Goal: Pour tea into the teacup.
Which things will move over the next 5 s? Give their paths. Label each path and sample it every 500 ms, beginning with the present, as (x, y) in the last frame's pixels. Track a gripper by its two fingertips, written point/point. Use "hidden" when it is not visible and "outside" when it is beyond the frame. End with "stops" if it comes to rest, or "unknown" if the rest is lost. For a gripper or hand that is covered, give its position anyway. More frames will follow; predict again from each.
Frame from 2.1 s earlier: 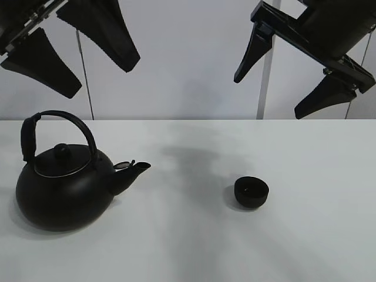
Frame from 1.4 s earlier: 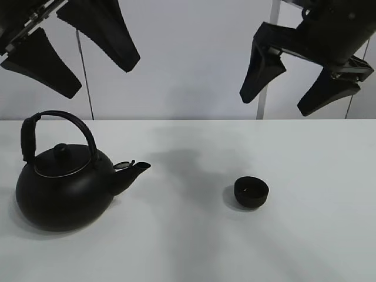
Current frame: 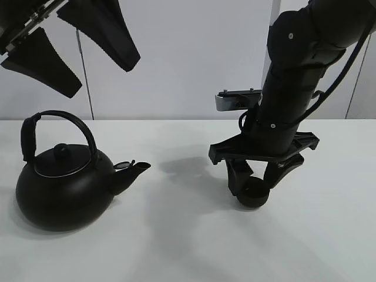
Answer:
small black teacup: (253, 192) (246, 187) (227, 177) (196, 171) (196, 190) (191, 189) (191, 197) stops
right gripper: (234, 194)/(268, 186) (228, 187)/(259, 182) (209, 176)/(241, 173) (177, 174)/(208, 166) (178, 194)/(208, 185) (172, 193)/(202, 185) (174, 201)/(203, 192) (163, 179)/(205, 169) (161, 154)/(213, 145) (201, 112)/(255, 116) (219, 92)/(273, 101)

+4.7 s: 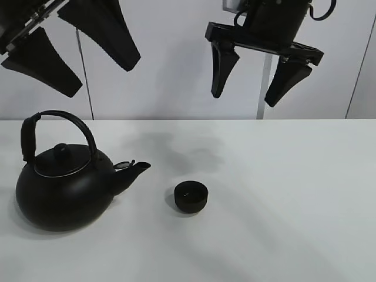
left gripper: (76, 92)/(134, 65) (76, 92)/(134, 65) (76, 92)/(134, 65) (76, 92)/(134, 65) (76, 92)/(134, 65) (76, 92)/(134, 65) (76, 92)/(134, 65) (78, 88)/(135, 62) (80, 82)/(136, 58) (82, 44)/(136, 26) (70, 21)/(122, 26)
right gripper: (216, 97)/(270, 105) (220, 89)/(275, 99) (225, 81)/(280, 93) (234, 71)/(289, 84) (240, 62)/(295, 78) stops

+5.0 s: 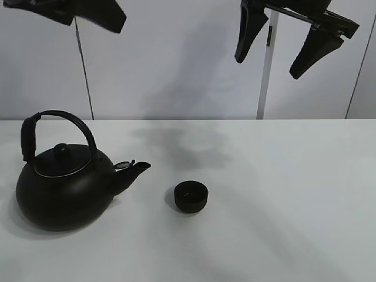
left gripper: (70, 21)/(122, 26) (54, 15)/(94, 14) (47, 28)/(77, 21) (14, 6)/(35, 2) (12, 66)/(33, 54) (10, 127)/(30, 105) (12, 172)/(31, 145) (30, 171)/(45, 149) (33, 162)/(45, 145) (32, 153)/(44, 138) (35, 153)/(46, 138)
right gripper: (239, 62)/(294, 78) (238, 62)/(294, 78) (236, 61)/(291, 78) (235, 61)/(290, 78) (234, 60)/(290, 78) (234, 60)/(289, 78) (233, 59)/(288, 78) (232, 58)/(287, 78) (231, 58)/(286, 78) (229, 57)/(284, 78) (227, 56)/(283, 77)

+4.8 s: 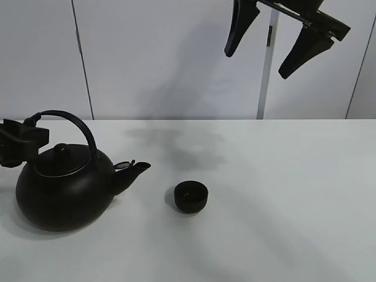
black teapot with arched handle: (69, 179) (69, 179) (69, 179) (73, 178) (81, 176) (83, 172) (93, 167) (102, 160) (102, 157) (100, 158) (101, 160)
left gripper: (34, 151)/(47, 137) (36, 155)/(46, 140) (39, 159)/(44, 143) (44, 156)/(49, 141) (52, 152)/(59, 138) (55, 146)/(63, 133) (65, 140)/(74, 127) (78, 133)/(85, 120) (79, 129)/(86, 116) (79, 130)/(85, 118) (82, 132)/(87, 119)

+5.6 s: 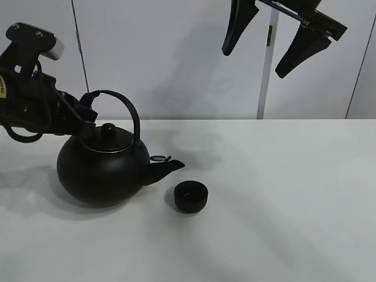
left gripper: (91, 130)/(96, 117) (92, 133)/(97, 119) (93, 136)/(98, 120) (96, 134)/(101, 119) (100, 133)/(104, 117) (102, 132)/(106, 116) (103, 133)/(107, 117) (106, 133)/(109, 117) (105, 133)/(108, 117) (105, 131)/(107, 115) (105, 130)/(107, 114)

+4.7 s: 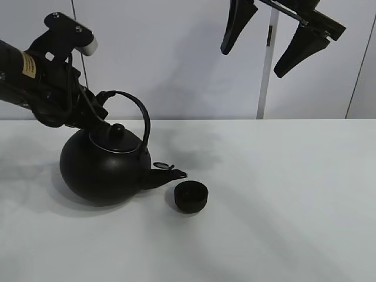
black teapot with arched handle: (111, 159) (110, 158) (110, 157) (119, 149) (121, 145) (113, 150) (105, 154) (95, 163) (86, 179) (88, 185) (89, 186)
left gripper: (105, 130)/(107, 115) (105, 130)/(107, 114) (105, 129)/(107, 113) (110, 121)/(113, 106) (107, 119)/(110, 105) (93, 125)/(96, 111) (79, 132)/(82, 117) (65, 143)/(68, 126) (56, 161)/(61, 139) (61, 165)/(70, 141) (58, 159)/(80, 133)

